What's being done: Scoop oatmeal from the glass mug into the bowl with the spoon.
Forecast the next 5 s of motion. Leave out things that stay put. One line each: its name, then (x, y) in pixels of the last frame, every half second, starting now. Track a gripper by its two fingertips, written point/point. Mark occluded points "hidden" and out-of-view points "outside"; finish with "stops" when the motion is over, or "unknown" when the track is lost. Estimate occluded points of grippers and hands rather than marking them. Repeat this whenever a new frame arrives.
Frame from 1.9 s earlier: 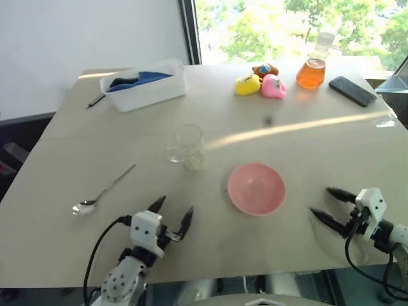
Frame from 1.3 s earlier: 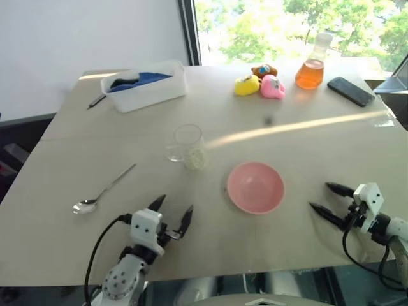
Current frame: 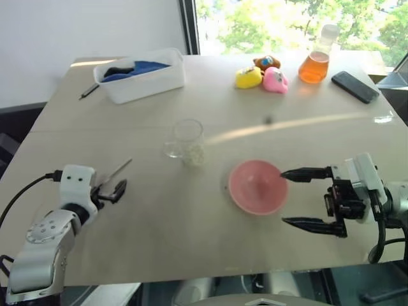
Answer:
metal spoon: (97, 188) (91, 193) (86, 194) (70, 130) (165, 78) (234, 94) (246, 100) (248, 101) (249, 104) (269, 107) (276, 110)
glass mug: (189, 143) (182, 145) (181, 144) (185, 143) (182, 144) (179, 143) stops
left gripper: (91, 175)/(126, 179) (95, 184)/(113, 187) (90, 187)/(97, 189) (70, 123)/(75, 125) (166, 73)/(170, 76) (235, 90)/(238, 94) (246, 98)/(249, 102) (247, 99)/(250, 103) (219, 79)/(234, 97) (133, 108)/(157, 117) (124, 139)/(146, 145)
right gripper: (282, 219)/(280, 175) (283, 213)/(283, 172) (281, 204)/(282, 166) (277, 184)/(281, 150) (265, 111)/(276, 99) (252, 83)/(267, 79) (244, 78)/(260, 75) (251, 76)/(258, 74) (255, 78)/(259, 76) (276, 82)/(279, 81) (283, 87)/(286, 85)

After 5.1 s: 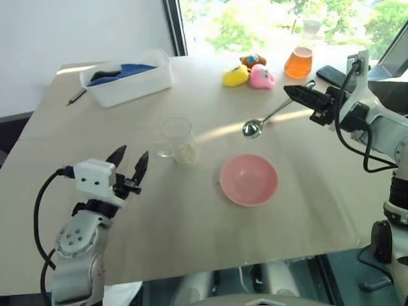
metal spoon: (277, 110) (280, 109) (280, 109) (280, 111) (273, 108) (243, 97) (234, 128) (229, 136) (234, 120) (236, 123) (241, 118)
glass mug: (180, 141) (180, 141) (180, 141) (179, 144) (184, 145) (212, 134) (225, 137) stops
left gripper: (126, 145)/(148, 150) (139, 140)/(158, 147) (146, 137)/(164, 144) (153, 134)/(164, 140) (167, 129)/(169, 132) (196, 115)/(199, 118) (211, 115)/(214, 118) stops
right gripper: (283, 87)/(287, 85) (286, 86)/(290, 84) (287, 85)/(291, 84) (287, 88)/(290, 87) (279, 84)/(282, 82) (245, 69)/(249, 67) (229, 112)/(232, 108) (222, 121)/(225, 118) (227, 104)/(230, 100) (231, 106)/(234, 103) (239, 99)/(242, 96)

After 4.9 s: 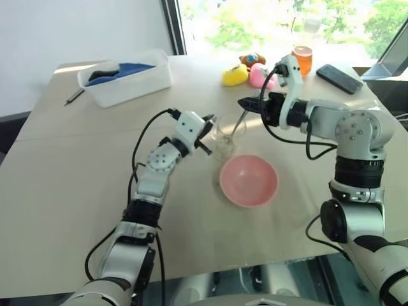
metal spoon: (240, 121) (246, 108) (250, 109) (254, 111) (256, 110) (260, 109) (264, 116) (269, 128) (273, 150) (268, 152) (262, 128)
right gripper: (238, 102)/(241, 99) (245, 85)/(248, 83) (251, 85)/(254, 82) (258, 89)/(261, 86) (265, 87)/(268, 85) (272, 86)/(276, 83) (276, 93)/(279, 90) (280, 104)/(284, 102) (279, 125)/(282, 123) (262, 132)/(265, 128) (261, 103)/(264, 100)

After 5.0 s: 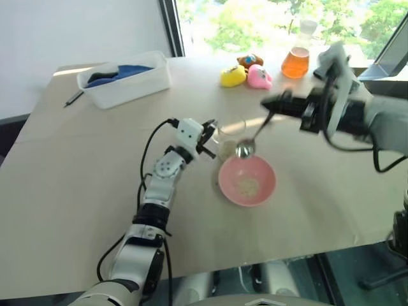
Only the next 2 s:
metal spoon: (262, 128) (249, 131) (238, 134) stops
left gripper: (215, 119)/(217, 122) (215, 120)/(218, 123) (215, 120)/(218, 123) (211, 120)/(217, 130) (206, 126)/(214, 131)
right gripper: (261, 103)/(264, 100) (255, 90)/(263, 86) (256, 68)/(267, 63) (263, 52)/(276, 48) (270, 69)/(282, 66)

